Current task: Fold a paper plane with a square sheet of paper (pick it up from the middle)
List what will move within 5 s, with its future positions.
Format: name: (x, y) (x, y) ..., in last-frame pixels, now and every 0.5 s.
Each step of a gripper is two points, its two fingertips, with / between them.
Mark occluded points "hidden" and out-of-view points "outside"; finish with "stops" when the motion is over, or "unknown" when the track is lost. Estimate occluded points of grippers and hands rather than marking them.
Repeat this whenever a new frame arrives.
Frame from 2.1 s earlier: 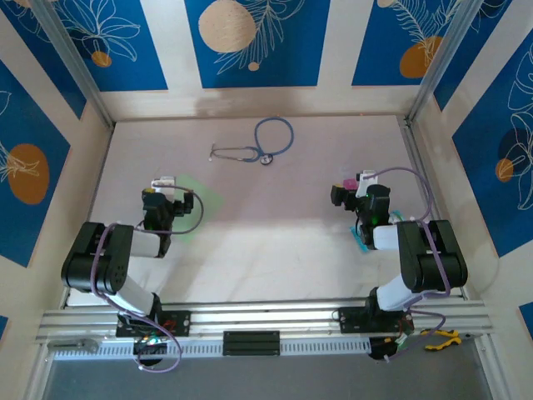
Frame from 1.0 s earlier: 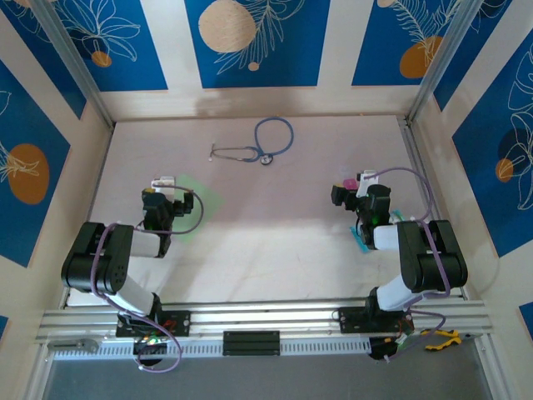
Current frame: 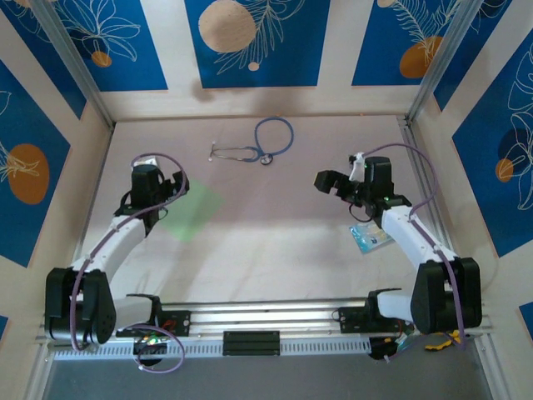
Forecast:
green square paper sheet: (185, 207) (185, 207) (185, 208) (195, 216) (211, 226) (227, 237) (231, 239) (235, 239) (239, 239) stops
robot's left gripper: (151, 187)/(179, 178) (182, 211)/(200, 200) (190, 200)/(207, 188) (195, 208)/(212, 198) (231, 234)/(248, 233) (221, 225)/(242, 228) (214, 236)/(235, 236) (225, 238)/(246, 241) (222, 227)/(251, 230) (217, 225)/(245, 225) (225, 227)/(252, 226)
robot's right gripper: (318, 179)/(339, 187) (313, 199)/(330, 211) (310, 207)/(326, 222) (311, 209)/(329, 226) (323, 198)/(339, 216) (305, 205)/(323, 221) (292, 212)/(314, 226) (306, 214)/(330, 229) (317, 216)/(336, 233) (310, 216)/(329, 232) (301, 218)/(322, 233)

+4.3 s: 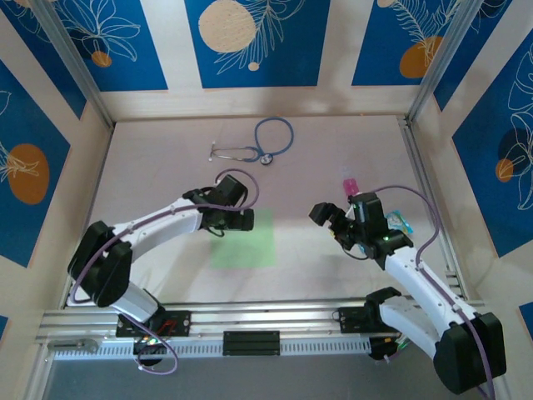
robot's left gripper: (216, 220)/(246, 222) (221, 228)/(248, 227) (226, 230)/(254, 230) (229, 232)/(256, 233) (229, 234)/(257, 234) (228, 239)/(255, 238) (226, 236)/(253, 237) (226, 236)/(254, 237) (228, 237)/(254, 237) (229, 237)/(254, 237) (228, 232)/(256, 234)
robot's right gripper: (313, 214)/(332, 231) (303, 217)/(323, 233) (301, 220)/(322, 235) stops

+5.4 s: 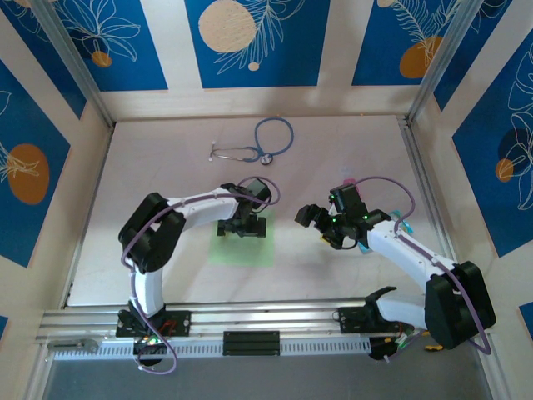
green square paper sheet: (242, 237) (242, 237) (243, 237) (244, 238) (253, 237) (261, 236) (266, 236) (262, 236) stops
robot's left gripper: (229, 233)/(256, 235) (230, 234)/(254, 235) (234, 236)/(249, 236) (240, 231)/(252, 232) (262, 220)/(272, 218) (264, 226)/(272, 223) (255, 233)/(266, 229) (247, 232)/(261, 227) (244, 232)/(257, 229) stops
robot's right gripper: (299, 221)/(321, 236) (299, 221)/(321, 237) (299, 221)/(321, 237) (300, 219)/(322, 235) (302, 213)/(322, 230) (304, 210)/(319, 225) (293, 215)/(309, 227) (291, 219)/(302, 228) (285, 223)/(294, 230) stops

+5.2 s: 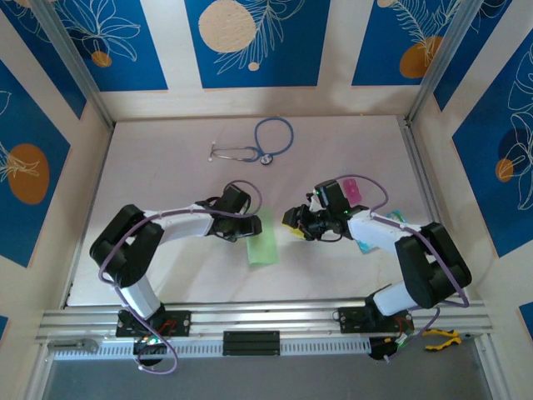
robot's right gripper: (283, 223)/(292, 230) (283, 223)/(292, 230) (282, 224)/(291, 231) (281, 224)/(290, 231) (280, 225)/(289, 232) (277, 227)/(280, 230) (276, 229)/(280, 231) (277, 228)/(280, 231) (277, 229)/(280, 231) (278, 228)/(281, 230) (282, 224)/(285, 226)

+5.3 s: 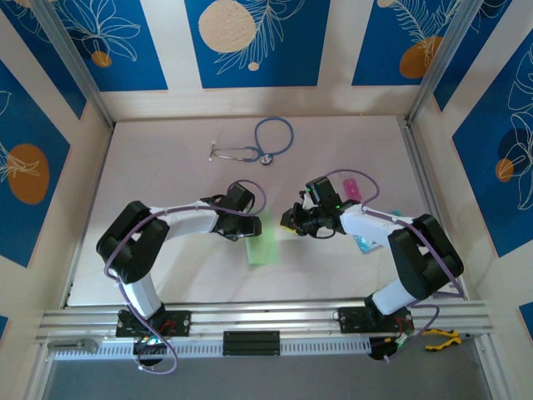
robot's left gripper: (241, 234)/(255, 233) (241, 234)/(255, 233) (241, 234)/(255, 233) (241, 234)/(255, 233) (241, 234)/(255, 233) (241, 235)/(255, 233) (241, 233)/(256, 231) (234, 227)/(243, 225) (256, 230)/(256, 230) (253, 239)/(253, 239) (251, 238)/(252, 237)
robot's right gripper: (282, 224)/(285, 227) (280, 227)/(283, 229) (279, 230)/(280, 231) (277, 231)/(277, 231) (267, 228)/(267, 228) (265, 230)/(265, 230) stops

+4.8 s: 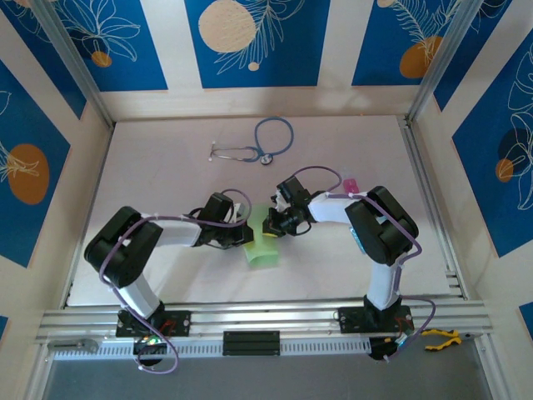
robot's left gripper: (253, 239)/(253, 239) (252, 237)/(252, 237) (244, 248)/(245, 247) (251, 245)/(251, 245) (245, 254)/(245, 254) (251, 252)/(252, 252) (247, 260)/(247, 260) (246, 257)/(246, 257) (250, 258)/(251, 258) (247, 268)/(247, 268) (249, 254)/(249, 253)

